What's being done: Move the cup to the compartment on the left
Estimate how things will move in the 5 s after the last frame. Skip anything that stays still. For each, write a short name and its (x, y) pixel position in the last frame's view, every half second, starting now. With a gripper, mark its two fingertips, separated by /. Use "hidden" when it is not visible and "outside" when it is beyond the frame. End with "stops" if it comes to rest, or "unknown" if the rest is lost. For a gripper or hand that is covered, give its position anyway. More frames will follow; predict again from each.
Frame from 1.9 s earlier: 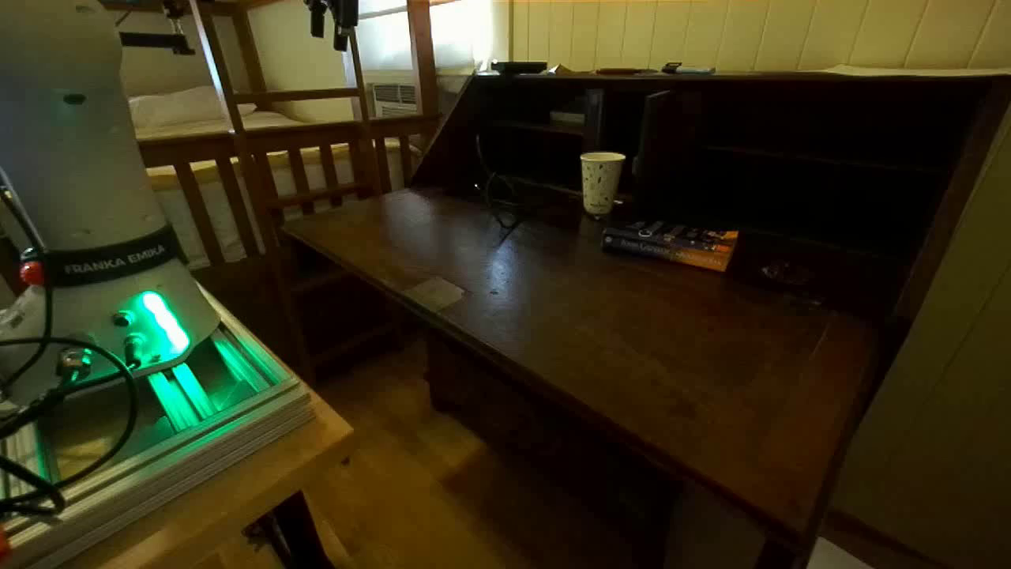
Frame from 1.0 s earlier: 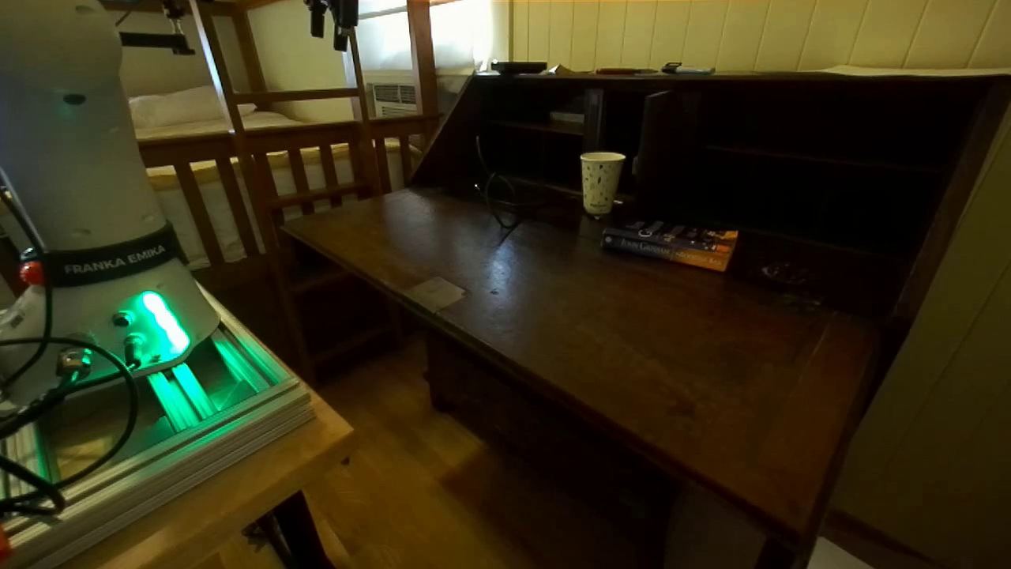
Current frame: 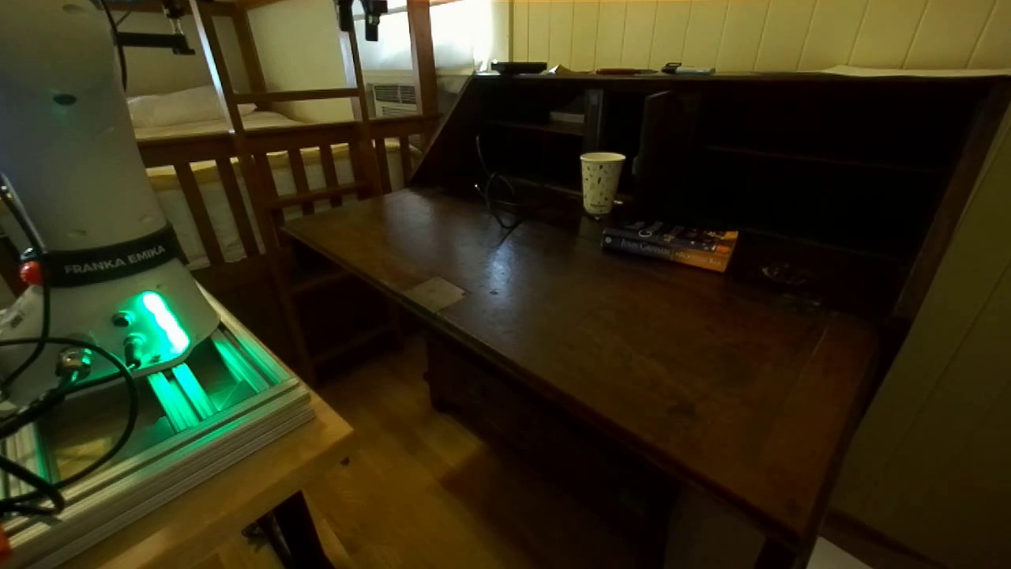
gripper: (375, 40)/(351, 32) (467, 3)/(433, 8) outside/(494, 4) outside/(513, 4) (616, 74)/(571, 92) (625, 154)/(583, 168) (607, 149)/(568, 160) (597, 147)/(558, 157) (602, 141)/(564, 150) (602, 155)/(565, 161) (593, 173)/(576, 176)

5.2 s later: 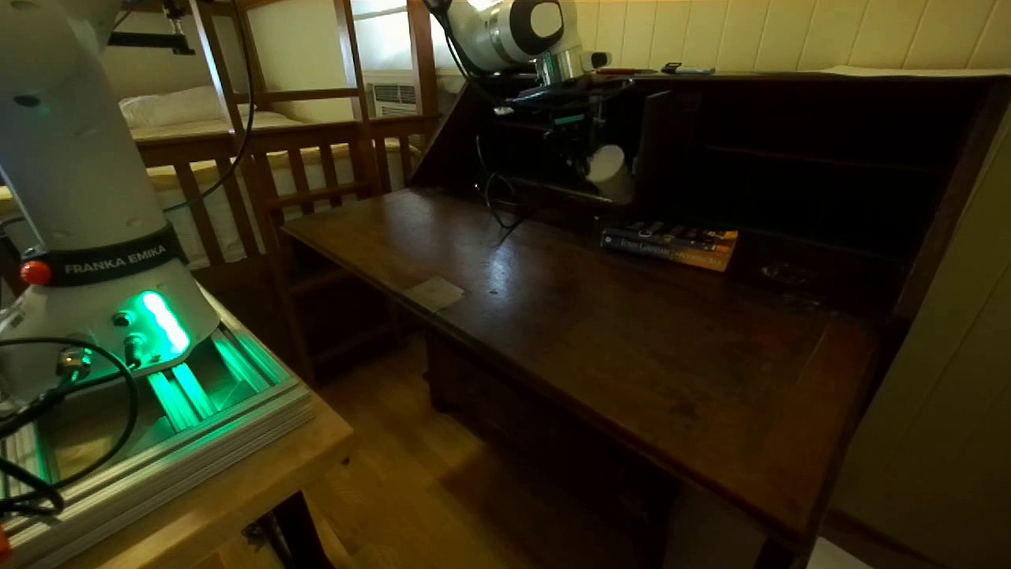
white patterned paper cup: (611, 174) (608, 181) (605, 188) (603, 191) (603, 191) (591, 184) (579, 176) (564, 168) (521, 145) (489, 141) (479, 116)
gripper: (588, 173)/(579, 175) (590, 148)/(564, 154) (621, 140)/(580, 161) (623, 160)/(580, 182) (617, 164)/(577, 186) (617, 175)/(595, 189) (614, 169)/(611, 170) (579, 156)/(576, 157) (536, 133)/(534, 135) (503, 135)/(501, 137) (486, 99)/(484, 101)

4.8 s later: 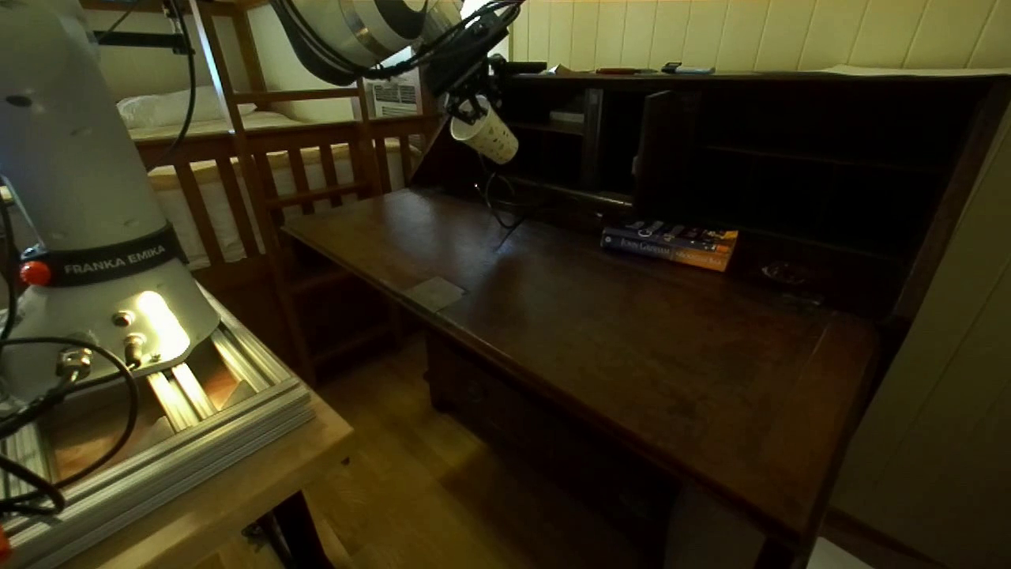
white patterned paper cup: (485, 133) (470, 90) (472, 96) (476, 107) (479, 114) (485, 104) (495, 102) (505, 104) (511, 106) stops
gripper: (500, 121)/(497, 123) (477, 73)/(476, 75) (489, 95)/(489, 97) (473, 119)/(473, 121) (479, 99)/(479, 101) (484, 87)/(484, 90) (497, 78)/(497, 81) (503, 89)/(504, 92) (511, 88)/(511, 90) (511, 90)/(512, 103) (490, 74)/(494, 107)

